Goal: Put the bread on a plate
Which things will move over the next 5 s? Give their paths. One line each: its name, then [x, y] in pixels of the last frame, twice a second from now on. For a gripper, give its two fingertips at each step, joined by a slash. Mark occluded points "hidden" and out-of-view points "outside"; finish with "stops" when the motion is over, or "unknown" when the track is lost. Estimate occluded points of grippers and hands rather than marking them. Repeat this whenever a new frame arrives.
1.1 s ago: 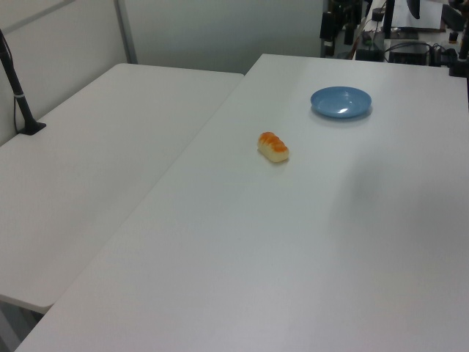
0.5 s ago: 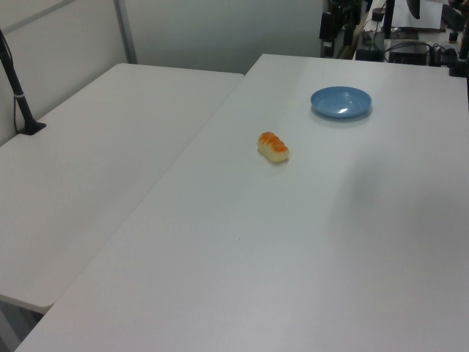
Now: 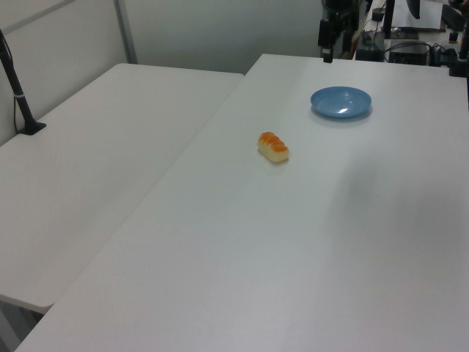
small bread loaf with orange crust: [273, 147] [273, 147] [273, 147] [273, 147] [273, 147] [273, 147] [273, 148] [275, 142] [279, 130] [295, 103] [317, 83]
gripper: [346, 51]/[329, 62] [339, 75]/[324, 88] [335, 85]/[322, 99] [310, 105]/[289, 115] [299, 130]/[274, 138] [292, 146]/[269, 156] [290, 149]/[266, 157] [286, 152]/[269, 159] [282, 142]/[272, 146] [303, 108]/[293, 113] [325, 88]/[317, 94]

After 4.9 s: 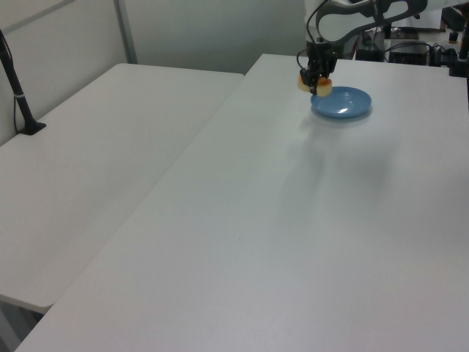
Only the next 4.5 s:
small bread loaf with orange crust: [314, 84] [331, 81] [328, 92] [329, 99] stops
gripper: [322, 89]/[313, 95] [339, 86]/[330, 92] [335, 98]/[326, 103] [337, 99]/[324, 107] [342, 95]/[324, 106] [332, 84]/[314, 94] [332, 60]/[313, 71] [333, 56]/[316, 70] [328, 60]/[313, 72] [325, 63]/[310, 75]

